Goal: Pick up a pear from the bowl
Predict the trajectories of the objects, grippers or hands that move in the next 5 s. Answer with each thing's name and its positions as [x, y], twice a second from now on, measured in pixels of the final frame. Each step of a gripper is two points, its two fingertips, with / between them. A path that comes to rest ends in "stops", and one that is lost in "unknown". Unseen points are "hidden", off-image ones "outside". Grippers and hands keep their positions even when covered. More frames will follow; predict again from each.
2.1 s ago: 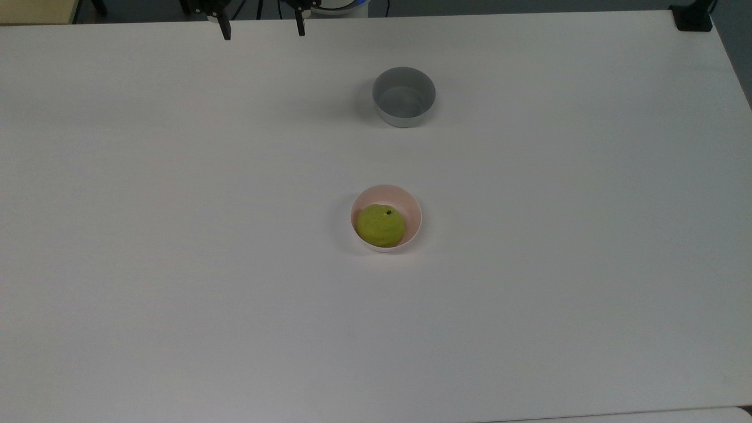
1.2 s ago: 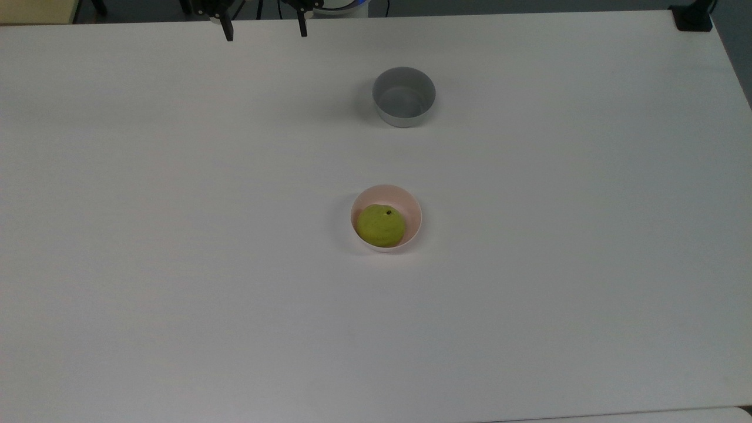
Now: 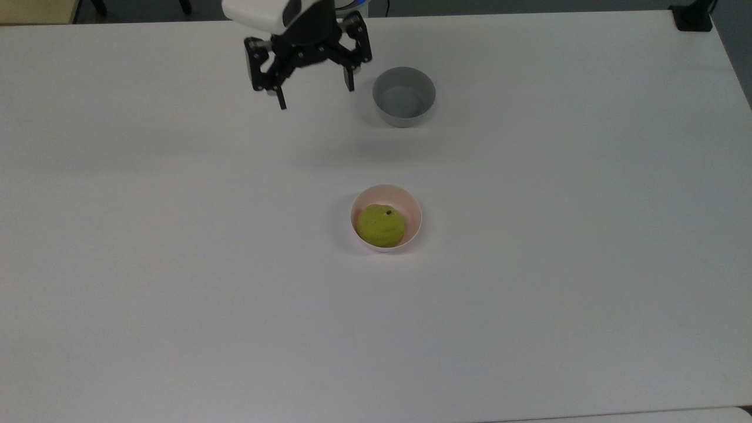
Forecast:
green pear: [381, 226] [381, 226] [381, 226] [381, 226] [381, 226] [379, 227] [380, 228] [379, 217] [365, 184] [341, 138] [310, 74]
gripper: [283, 102]/[344, 86] [332, 164]/[392, 153] [351, 190]/[408, 179] [360, 214]/[412, 203] [356, 224]/[406, 213] [360, 230]/[398, 222] [361, 230]/[400, 222] [359, 220]/[400, 213] [350, 188]/[394, 183] [316, 138]/[365, 136] [280, 63]/[331, 60]

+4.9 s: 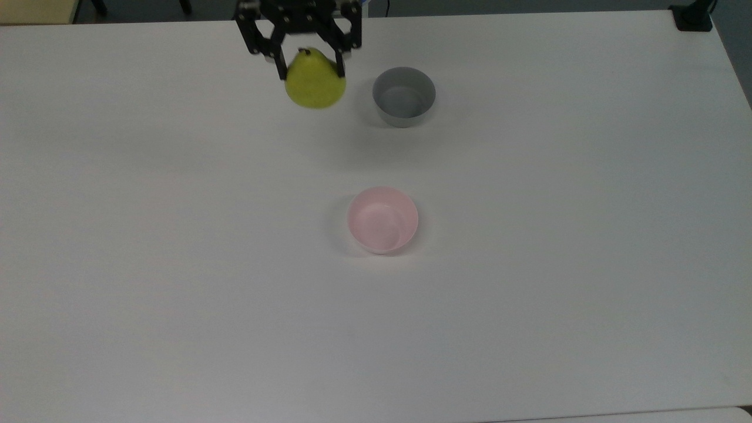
green pear: [315, 79] [275, 42] [232, 45] [218, 99] [203, 148] [190, 184] [189, 206] [191, 213] stops
gripper: [285, 73]/[336, 70] [244, 43]/[296, 34] [203, 47]/[254, 35] [190, 96]/[238, 85] [184, 152]/[230, 143] [160, 184]/[203, 179] [164, 209]/[206, 205] [161, 210]/[208, 205] [146, 205]/[201, 203] [146, 164]/[203, 161] [170, 85]/[231, 84]

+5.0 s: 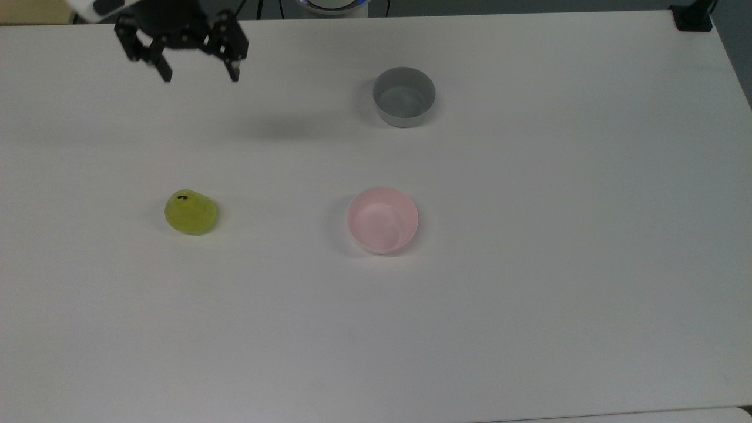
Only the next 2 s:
gripper: [171, 81]/[232, 80] [193, 15]/[257, 16] [221, 8]/[287, 6] [222, 29]/[289, 24] [223, 42]/[290, 37]

